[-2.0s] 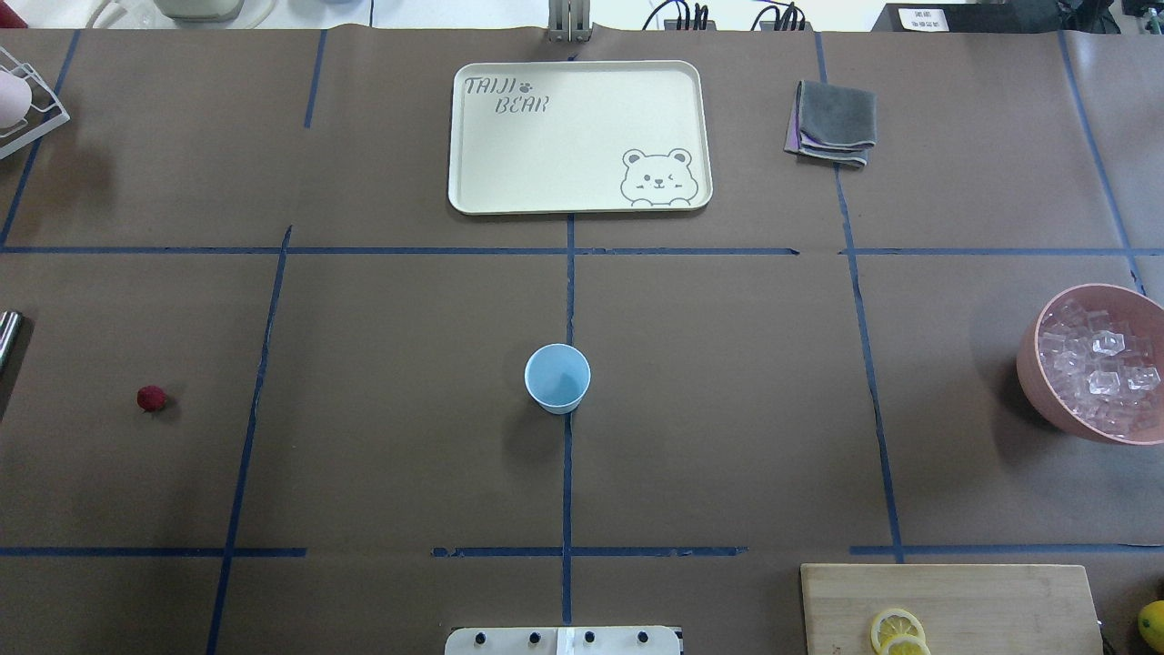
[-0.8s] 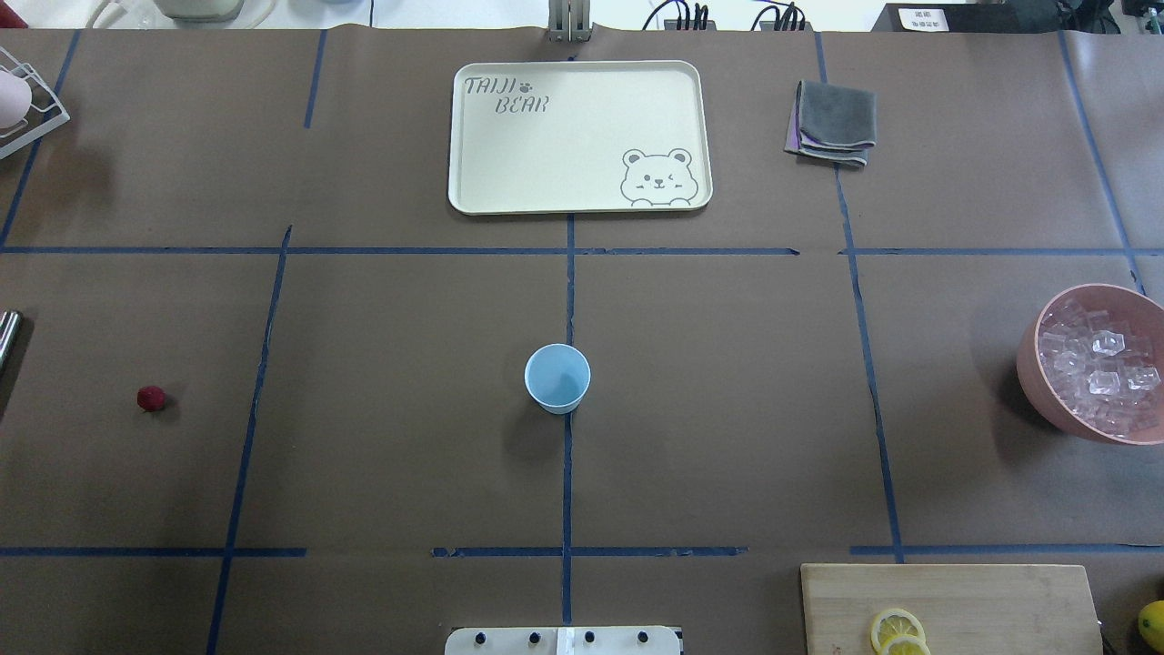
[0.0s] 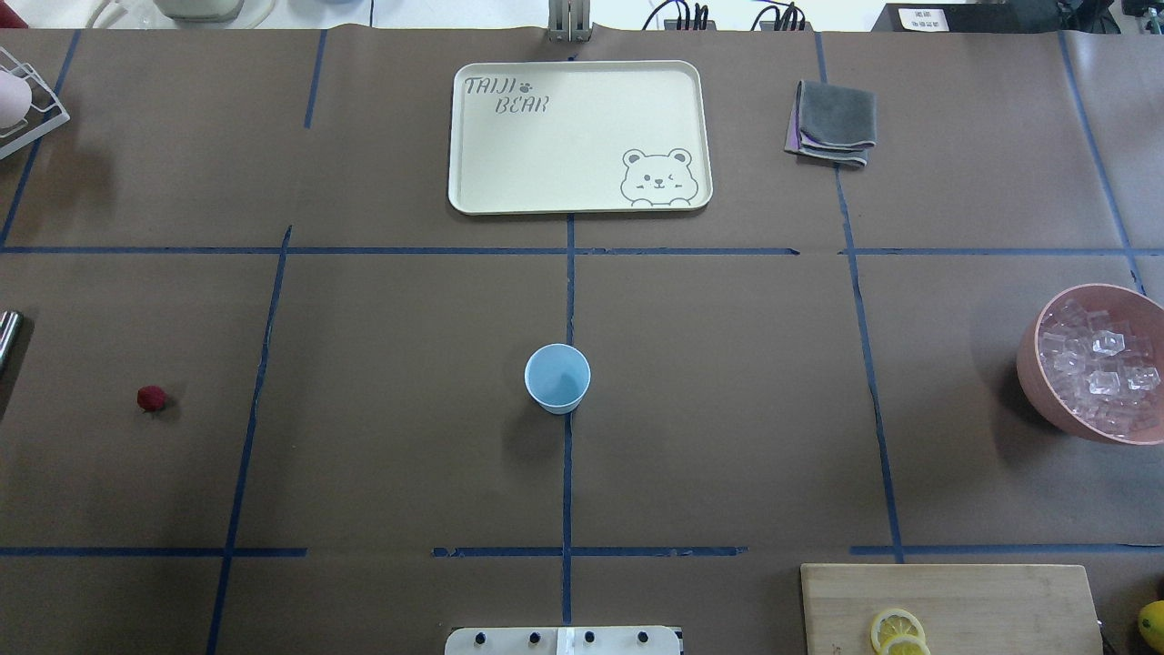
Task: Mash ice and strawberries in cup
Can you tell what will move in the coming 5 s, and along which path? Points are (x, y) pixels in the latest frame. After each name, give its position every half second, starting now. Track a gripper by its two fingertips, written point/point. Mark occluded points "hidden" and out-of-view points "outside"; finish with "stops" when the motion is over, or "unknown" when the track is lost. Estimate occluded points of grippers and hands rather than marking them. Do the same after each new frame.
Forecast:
clear ice cube 1: (1108, 342) (1108, 342) (1108, 342) (1108, 342) (1108, 342) (1108, 342) (1110, 346) (1108, 344) (1070, 285) (921, 289) (731, 328)
robot's right gripper: outside outside (1103, 328)/outside (1071, 344)/(1133, 347) (1077, 341)/(1139, 343) (1082, 343)/(1139, 346) (1090, 346)/(1127, 349) (1092, 342)/(1113, 343) (1059, 284)/(1079, 284) (926, 269)/(945, 268) (714, 324)/(733, 325)

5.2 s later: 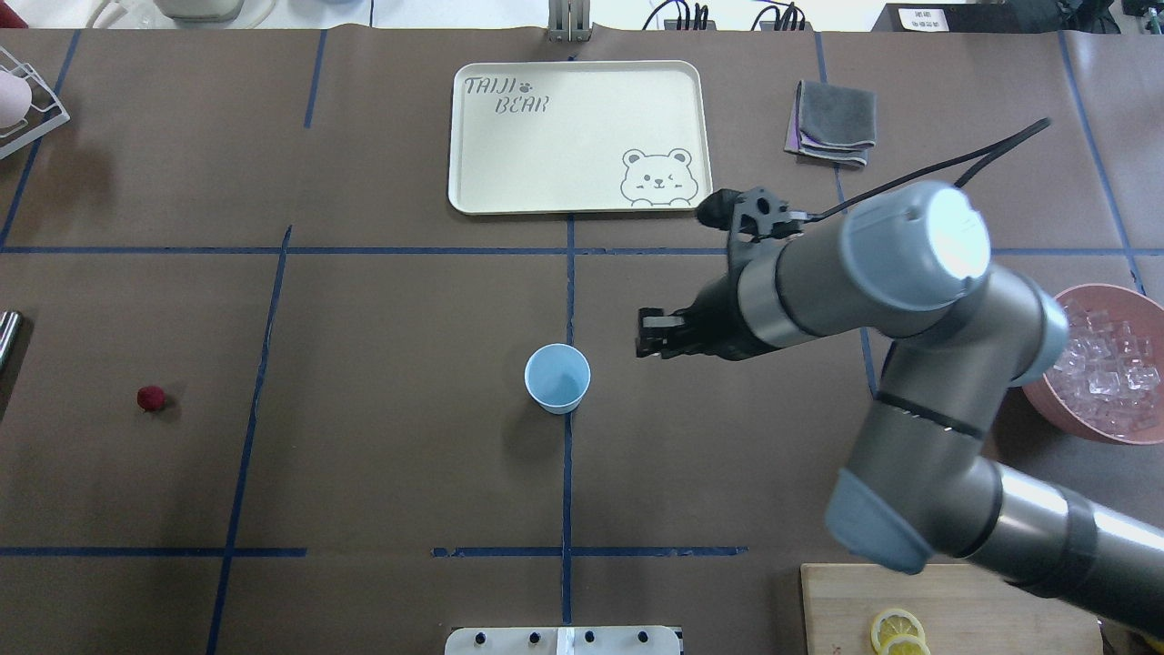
clear ice cube 1: (653, 353) (556, 382) (554, 385) (564, 384) stops
clear ice cube 2: (1104, 382) (1104, 382) (1104, 382) (1104, 382) hidden hidden (1104, 382) (1104, 382) (1104, 382) (1090, 369) (1067, 347)
robot's right gripper: (644, 347)/(664, 348) (551, 381)/(571, 383) (544, 376)/(568, 378) (552, 349)/(612, 356) (779, 298)/(840, 311) (1006, 337)/(1071, 353) (1077, 375)/(1145, 395) (1083, 381)/(1151, 401) (1073, 374)/(1136, 393) (1072, 372)/(1124, 388) (1082, 373)/(1103, 379)

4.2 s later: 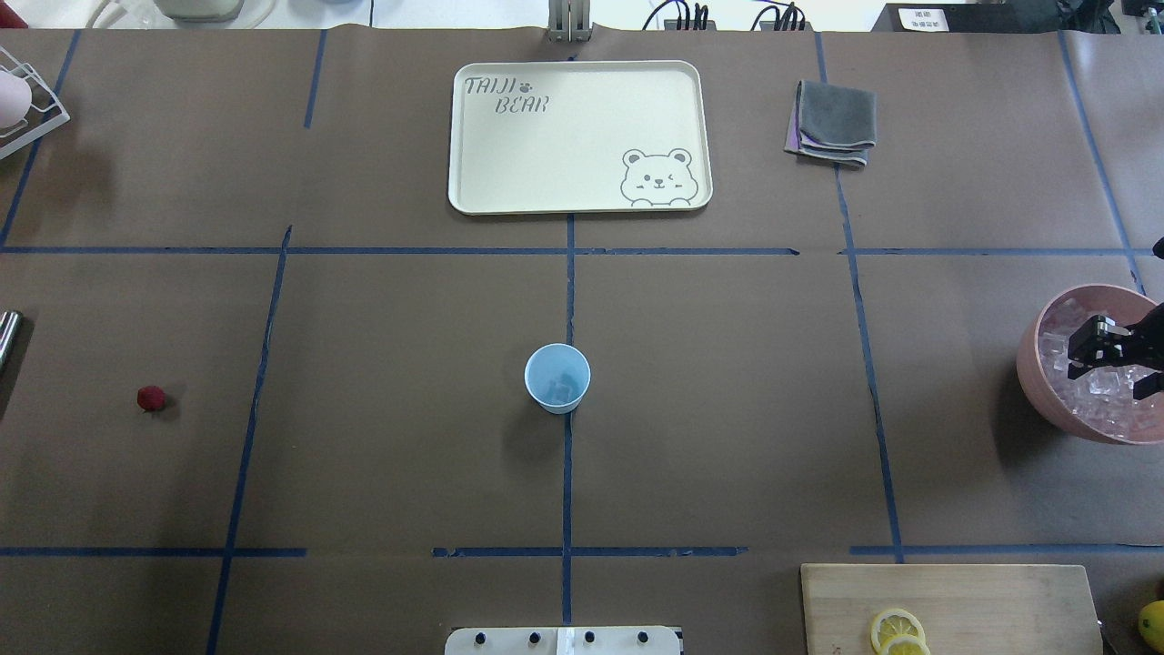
clear ice cube 2: (1104, 382) (1081, 360) (1057, 338) (990, 323) (748, 337) (609, 354) (568, 375) (549, 385) stops
robot's right gripper: (1072, 373)/(1132, 391) (1079, 375)/(1112, 385) (1079, 361)/(1101, 368) (988, 299)/(1008, 308) (729, 316)/(748, 326) (565, 353)/(584, 363) (545, 365)/(566, 375) (544, 329)/(607, 362) (758, 260)/(825, 302) (1005, 304)/(1077, 325) (1112, 328)/outside

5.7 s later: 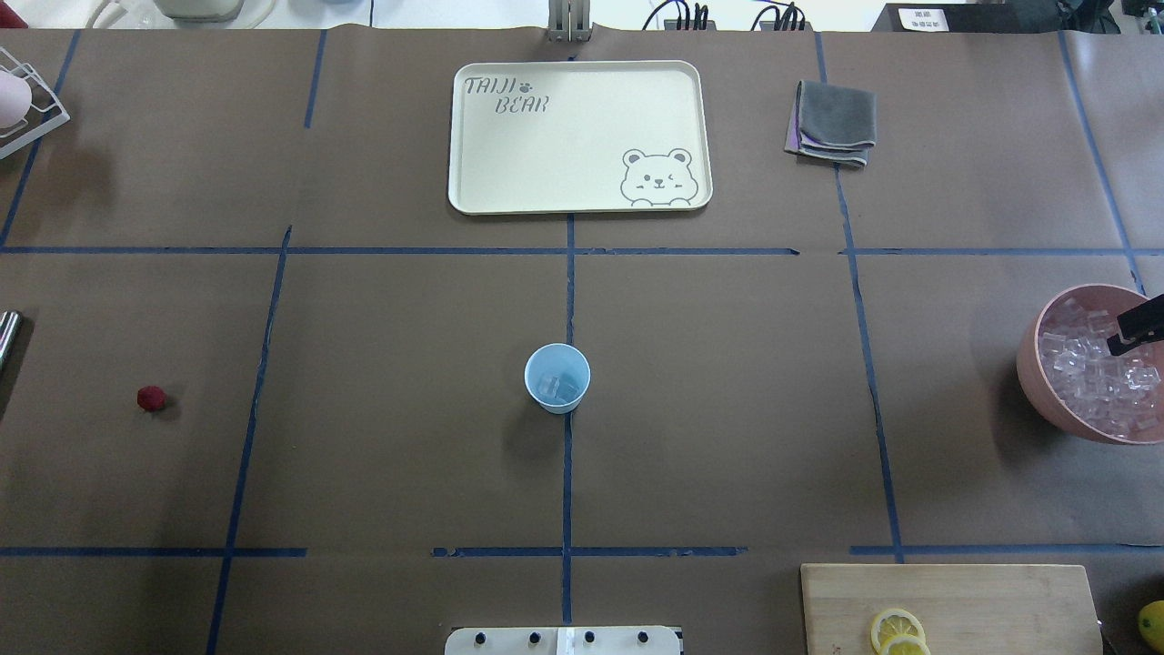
clear ice cube 3: (1142, 378) (1142, 378) (1142, 378) (1142, 378) (1142, 380) (1135, 369) (1103, 316) (917, 262) (730, 303) (560, 377) (558, 383)
robot's right gripper: (1113, 348)/outside (1108, 363)/outside (1110, 367)/outside (1116, 371)/(1161, 375) (1118, 373)/(1157, 377) (1125, 376)/(1145, 377) (1096, 318)/(1115, 320) (914, 239)/(933, 247) (666, 303)/(685, 315) (556, 367)/(574, 377) (546, 371)/(567, 383)

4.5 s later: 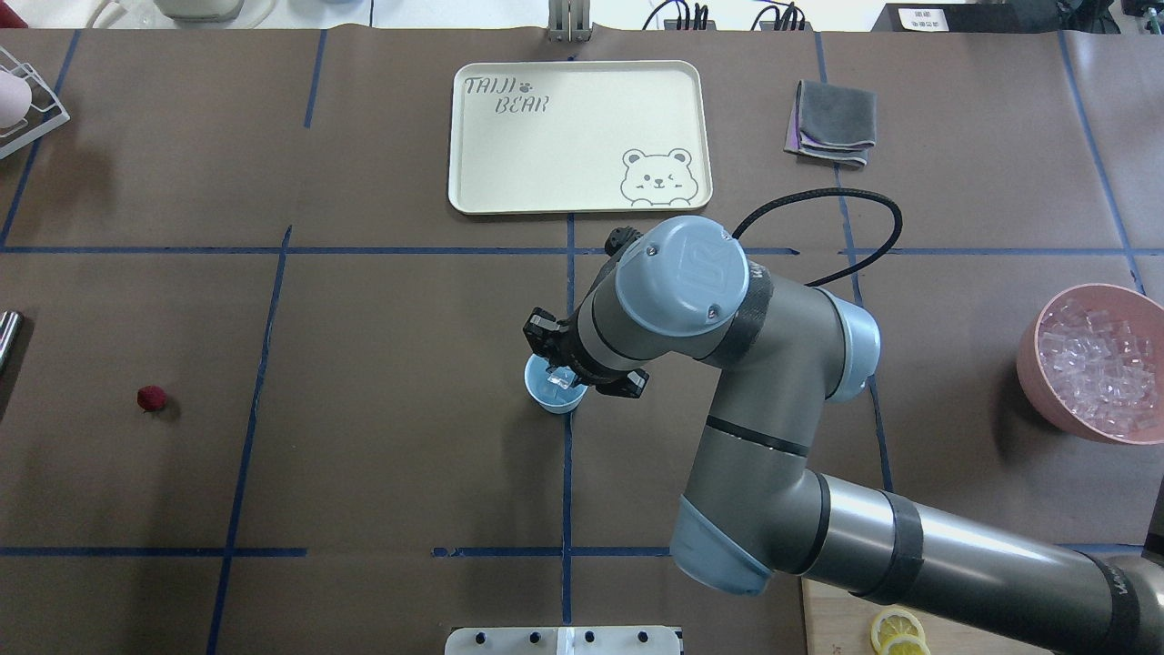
red strawberry: (153, 398) (153, 398) (153, 398) (153, 398) (153, 398) (153, 398) (153, 398) (153, 398) (153, 398) (189, 386) (322, 359)
robot's left gripper: outside outside outside (33, 340)/(96, 348) (105, 367)/(171, 370) (108, 394)/(174, 397) (118, 401)/(183, 405) (125, 398)/(180, 402) (131, 393)/(173, 396) (162, 388)/(183, 390) (321, 351)/(342, 346)
robot's right gripper: (557, 366)/(575, 377) (546, 372)/(566, 383) (548, 329)/(609, 367) (727, 266)/(794, 304) (809, 265)/(879, 295) (815, 262)/(884, 290) (815, 261)/(885, 289) (815, 260)/(884, 289) (815, 260)/(885, 288) (824, 255)/(893, 284) (942, 239)/(1014, 262)

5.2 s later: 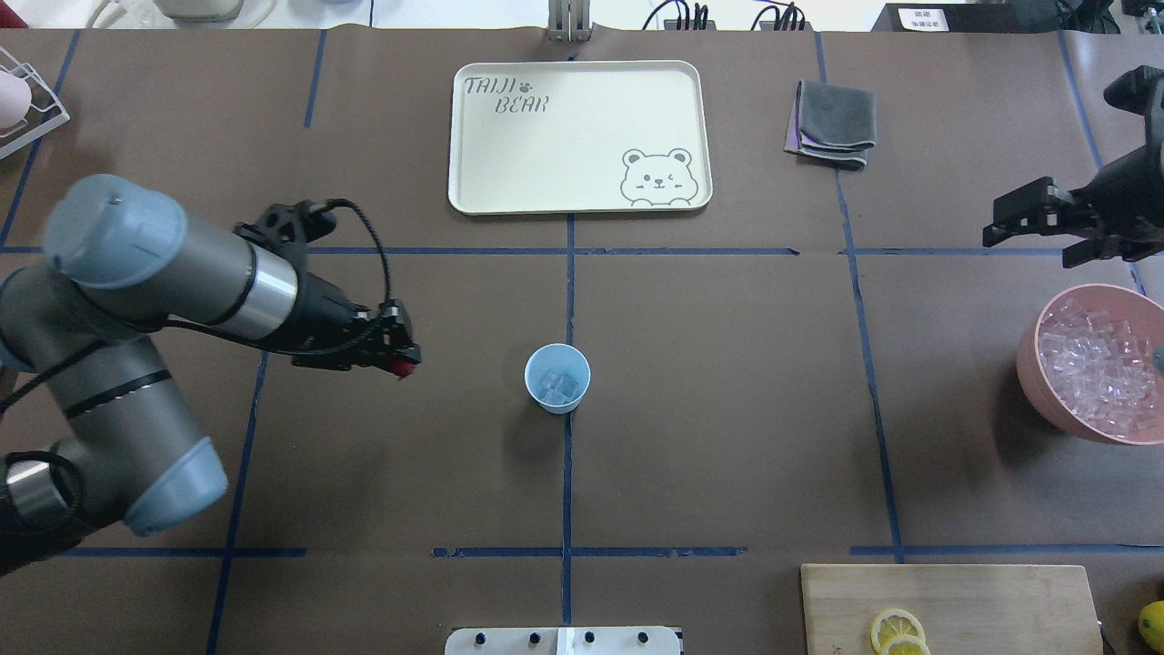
red strawberry: (400, 366) (520, 372) (543, 364) (560, 376) stops
robot's left gripper: (400, 360)/(421, 353) (521, 372)/(544, 364) (535, 365)/(558, 357) (531, 356)/(561, 346) (495, 354)/(553, 335) (317, 337)/(376, 333) (74, 301)/(134, 313) outside/(5, 315) outside/(8, 310) outside/(30, 311) outside/(48, 330)
robot's right gripper: (988, 240)/(1062, 259) (1045, 245)/(1119, 259) (1046, 245)/(1119, 259) (1047, 247)/(1120, 262) (1050, 248)/(1123, 263) (1063, 251)/(1137, 266) (1106, 245)/outside (1123, 242)/outside stops

